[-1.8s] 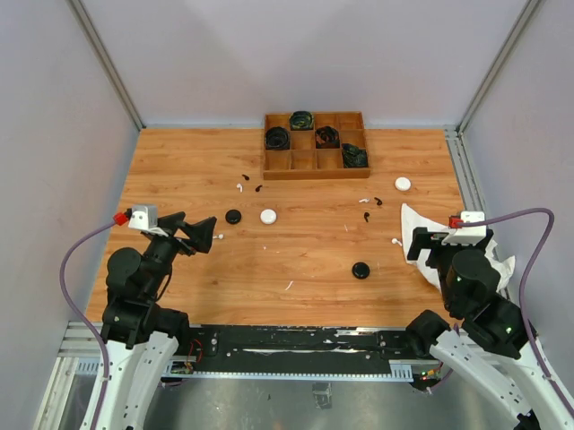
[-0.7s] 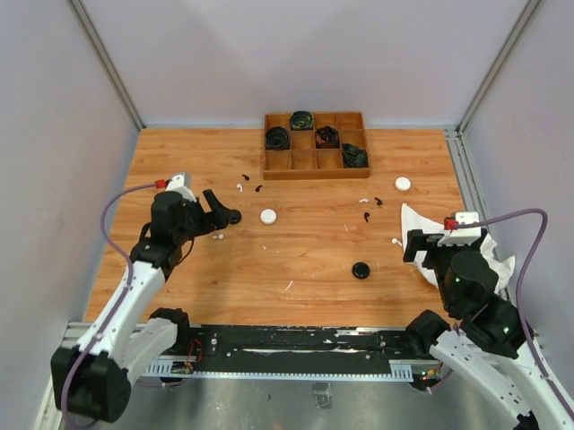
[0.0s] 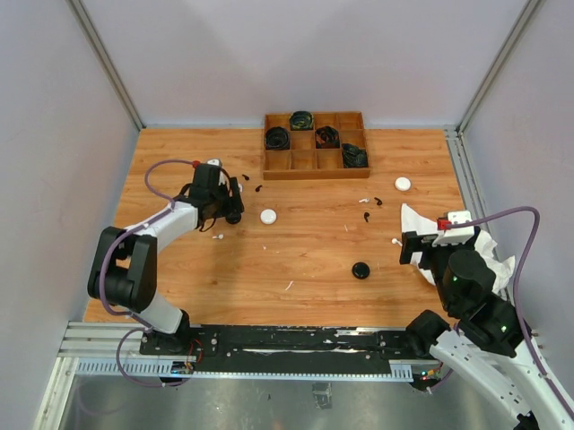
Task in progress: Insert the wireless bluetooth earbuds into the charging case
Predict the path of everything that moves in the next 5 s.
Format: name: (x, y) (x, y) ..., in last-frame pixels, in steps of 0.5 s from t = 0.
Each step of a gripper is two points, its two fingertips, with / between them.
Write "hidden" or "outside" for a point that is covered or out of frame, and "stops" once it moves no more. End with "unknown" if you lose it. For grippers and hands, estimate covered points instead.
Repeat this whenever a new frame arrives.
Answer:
black round charging case: (233, 217) (233, 217) hidden hidden hidden (294, 236) (299, 241) (302, 243) (302, 243) (307, 236) (310, 233)
robot's left gripper: (220, 211)/(242, 206) (224, 215)/(242, 212) (234, 224)/(249, 224) (254, 226)/(269, 230) (278, 218)/(290, 231) (295, 225)/(303, 243) (303, 231)/(308, 249) (308, 233)/(312, 252) (308, 233)/(312, 251) (302, 226)/(311, 250) (289, 219)/(300, 243)
robot's right gripper: (404, 232)/(445, 228) (403, 232)/(443, 228) (394, 233)/(432, 227) (351, 245)/(381, 231) (318, 244)/(341, 228) (308, 237)/(325, 223) (302, 242)/(311, 231) (301, 245)/(308, 236) (303, 246)/(306, 241) (309, 240)/(311, 236) (312, 239)/(314, 234)

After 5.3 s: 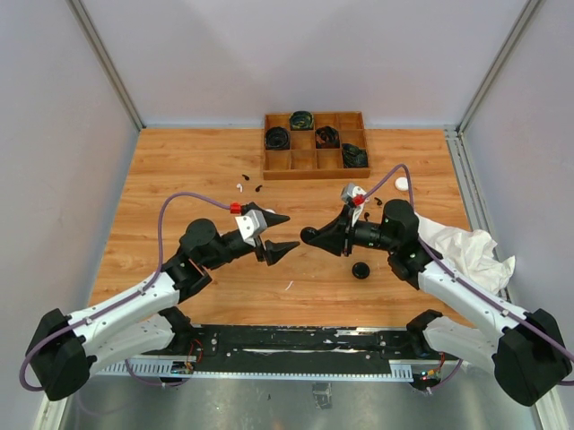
robot's left gripper: (290, 219)/(300, 242) (295, 223)/(304, 242) (294, 223)/(301, 239) (294, 220)/(302, 234) (289, 212)/(300, 225) (258, 192)/(277, 194) (250, 178)/(264, 176) (254, 181)/(264, 181) (256, 185)/(261, 185) (249, 208)/(252, 208) (258, 233)/(261, 234)

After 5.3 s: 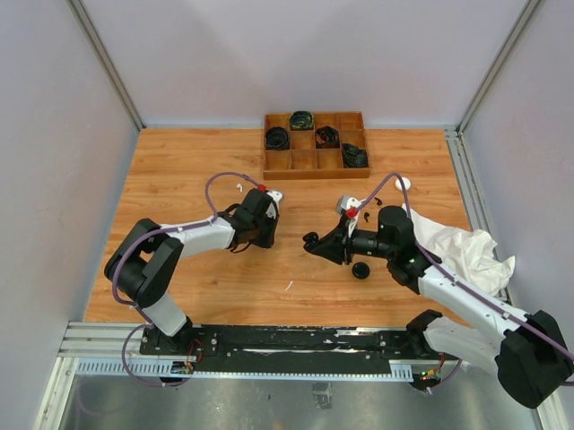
black round charging case: (311, 242) (314, 246) (317, 250) (317, 249) (316, 250) (316, 251) (316, 252) (318, 252) (319, 252) (316, 244) (310, 228)
black earbud: hidden hidden hidden hidden hidden hidden (265, 251) (265, 251) (265, 253) (268, 243) (274, 224)
robot's left gripper: (270, 241)/(273, 242) (274, 247)/(281, 250) (268, 242)/(284, 248) (260, 248)/(278, 249) (257, 247)/(272, 249) (248, 246)/(263, 247) (263, 238)/(272, 239) (260, 245)/(269, 246) (261, 246)/(267, 247) (264, 243)/(268, 243) (271, 205)/(275, 206)
robot's right gripper: (312, 250)/(314, 245) (319, 261)/(321, 256) (318, 258)/(319, 252) (317, 258)/(319, 253) (317, 258)/(319, 253) (317, 258)/(319, 253) (318, 260)/(320, 255) (318, 261)/(320, 255) (319, 260)/(321, 255) (319, 258)/(321, 253) (312, 239)/(314, 233)

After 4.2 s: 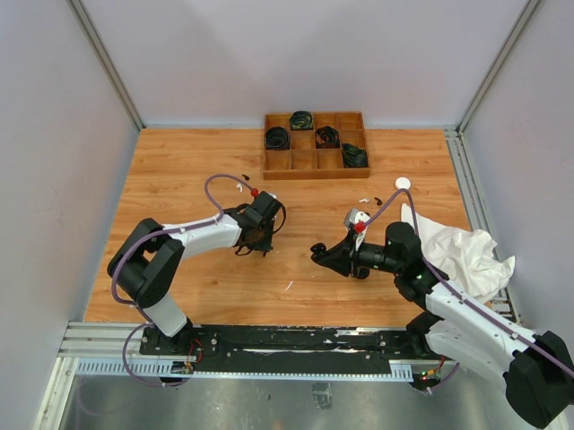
black round charging case: (319, 253) (313, 236) (307, 220) (304, 211) (303, 208) (302, 204) (303, 204) (304, 204) (305, 204) (306, 208) (309, 213)
black earbud: (265, 254) (271, 234) (277, 214) hidden hidden hidden hidden hidden hidden hidden hidden
robot's left gripper: (263, 247)/(267, 247) (269, 224)/(273, 224) (274, 196)/(278, 198) (284, 199)/(286, 203) (288, 199)/(290, 203) (293, 200)/(295, 203) (292, 197)/(294, 200) (295, 198)/(297, 202) (296, 200)/(299, 205) (285, 192)/(298, 211) (268, 190)/(286, 198)
robot's right gripper: (319, 261)/(322, 255) (316, 250)/(318, 245) (308, 228)/(310, 222) (301, 214)/(303, 207) (298, 216)/(300, 208) (298, 214)/(300, 207) (299, 214)/(301, 206) (300, 214)/(302, 207) (301, 213)/(303, 205) (303, 214)/(305, 207) (307, 221)/(309, 215)

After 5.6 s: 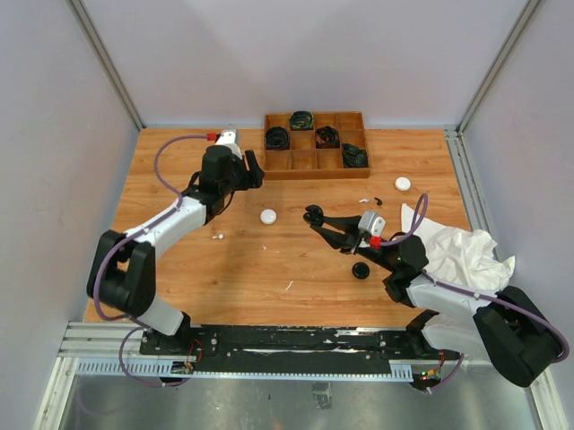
black round charging case: (314, 216) (314, 216) (314, 217) (314, 217) (315, 217) (321, 218) (327, 217) (327, 218) (326, 218) stops
robot's left gripper: (244, 174)/(263, 172) (241, 170)/(252, 168) (242, 176)/(250, 175) (244, 178)/(247, 178) (251, 194)/(255, 195) (279, 238)/(282, 239) (281, 254)/(284, 256) (272, 254)/(280, 257) (255, 248)/(266, 251) (261, 245)/(273, 246) (268, 252)/(278, 252)
robot's right gripper: (311, 223)/(315, 217) (312, 223)/(315, 217) (311, 224)/(315, 218) (311, 224)/(315, 218) (312, 224)/(315, 217) (318, 225)/(322, 219) (325, 224)/(329, 218) (324, 224)/(329, 219) stops

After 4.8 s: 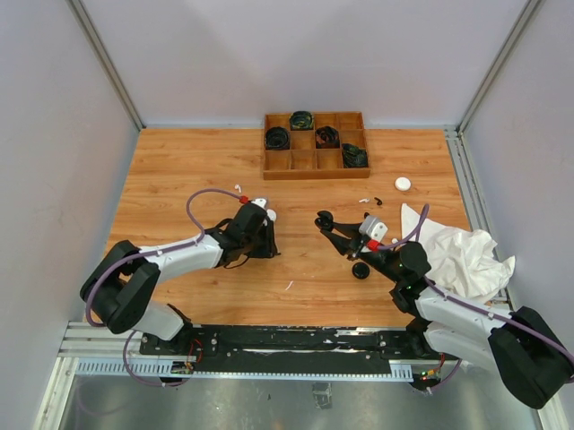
black round charging case: (325, 221) (325, 222) (325, 222) (325, 223) (326, 223) (327, 222) (329, 220) (329, 220) (328, 222) (323, 217) (320, 208)
robot's left gripper: (267, 250)/(276, 250) (273, 250)/(282, 250) (276, 243)/(285, 244) (277, 241)/(285, 243) (283, 247)/(290, 249) (284, 245)/(292, 247) (279, 252)/(287, 253) (282, 252)/(287, 254) (278, 248)/(282, 249) (280, 212)/(285, 213) (293, 188)/(297, 191)
robot's right gripper: (322, 228)/(326, 222) (322, 229)/(326, 223) (323, 229)/(326, 223) (323, 230)/(327, 224) (323, 230)/(327, 224) (324, 229)/(328, 223) (327, 227)/(331, 222) (327, 227)/(331, 222) (326, 228)/(330, 223) (321, 224)/(325, 218) (316, 215)/(320, 209)

